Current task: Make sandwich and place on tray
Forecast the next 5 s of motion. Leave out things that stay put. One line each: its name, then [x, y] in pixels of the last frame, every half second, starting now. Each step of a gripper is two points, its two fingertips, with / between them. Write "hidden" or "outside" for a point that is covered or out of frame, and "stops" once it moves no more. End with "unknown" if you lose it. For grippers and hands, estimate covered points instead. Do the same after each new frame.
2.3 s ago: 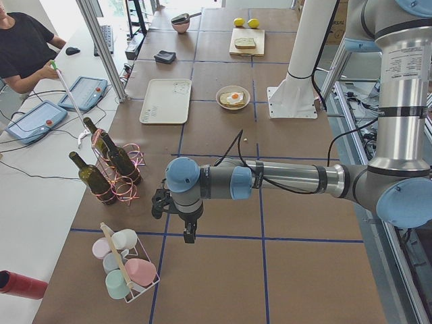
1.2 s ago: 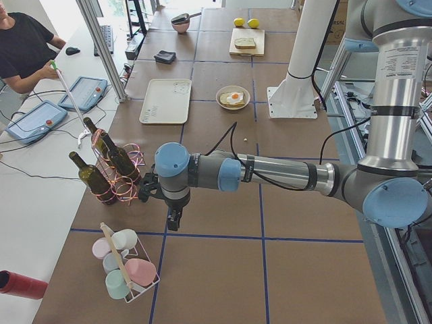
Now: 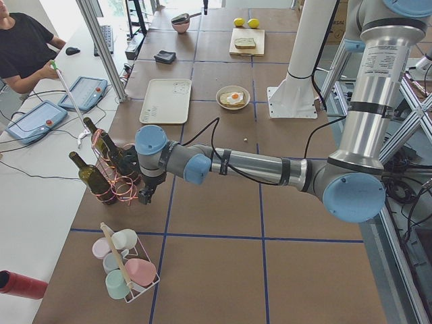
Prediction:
robot's left gripper: [149, 200]/[163, 181] [152, 175]/[164, 157] [164, 156]/[173, 139] [168, 151]/[176, 134] stops
robot's right gripper: [207, 18]/[206, 14] [217, 24]/[217, 20] [234, 31]/[234, 27] [242, 41]/[242, 36] [245, 43]/[245, 38] [245, 43]/[245, 40] [246, 44]/[245, 41] [246, 45]/[246, 42] [246, 44]/[246, 43] [245, 43]/[245, 42] [239, 37]/[239, 37]

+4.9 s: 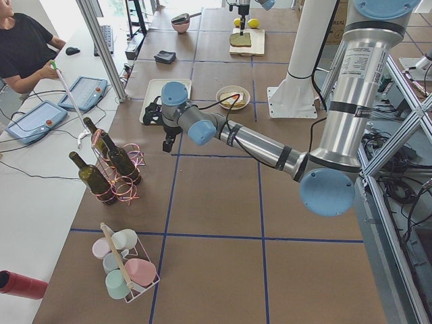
plain bread slice: [240, 40] [234, 54] [229, 68] [224, 81] [228, 88] [232, 95] stops
robot's left gripper: [169, 150]/[177, 133] [169, 151]/[177, 133] [170, 152]/[177, 135] [170, 153]/[177, 136] [170, 153]/[177, 135] [169, 151]/[177, 134] [170, 140]/[176, 122] [195, 120]/[196, 105] [217, 113]/[216, 100] [231, 111]/[230, 102] [234, 113]/[234, 107]
robot's right gripper: [241, 38]/[241, 38] [229, 39]/[229, 39] [219, 53]/[219, 53] [227, 80]/[227, 80] [233, 89]/[233, 89] [232, 90]/[233, 89] [226, 80]/[228, 76] [216, 64]/[218, 57] [209, 46]/[209, 39] [209, 38]/[209, 32] [210, 38]/[209, 32]

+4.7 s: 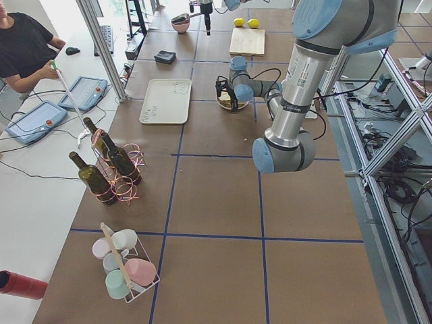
plain bread slice: [232, 95] [232, 95] [232, 95] [233, 93] [227, 88] [215, 80] [191, 80] [166, 86] [157, 90] [159, 92] [162, 93]
round white plate: [233, 98] [233, 98] [233, 98] [234, 96] [228, 91] [217, 84] [193, 82] [170, 88] [160, 93] [162, 95] [165, 97]
bread slice with fried egg: [232, 99] [232, 99] [232, 99] [234, 97] [228, 92] [217, 84] [193, 83] [169, 89] [159, 93] [162, 95] [164, 96]
robot's left gripper: [233, 112]/[232, 105] [234, 113]/[234, 108] [236, 113]/[236, 109] [238, 110]/[238, 109] [236, 105]/[236, 104] [223, 96]/[223, 95] [205, 91]/[205, 91] [179, 94]/[179, 94] [176, 102]/[175, 101] [183, 103]/[178, 97] [187, 105]/[179, 92]
robot's right gripper: [210, 38]/[209, 32] [210, 37]/[209, 31] [210, 37]/[209, 31] [209, 37]/[209, 31] [209, 36]/[209, 30] [209, 30]/[208, 24] [209, 21]/[207, 15] [209, 14]/[207, 9] [210, 12]/[209, 6] stops

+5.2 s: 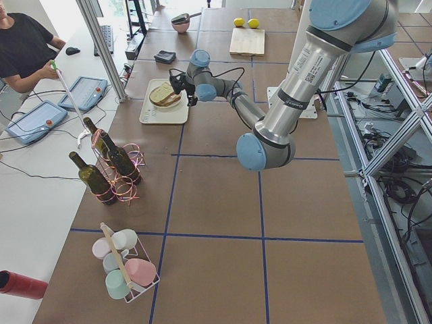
robot's left gripper: [188, 106]/[182, 92] [175, 117]/[177, 103] [163, 151]/[173, 136] [166, 185]/[176, 166] [174, 212]/[182, 191] [179, 228]/[188, 206] stops
robot's right gripper: [210, 11]/[209, 5] [210, 11]/[209, 5] [210, 10]/[209, 5] [210, 9]/[209, 4] [212, 9]/[212, 4] [213, 7]/[214, 3] [215, 6]/[216, 2] stops

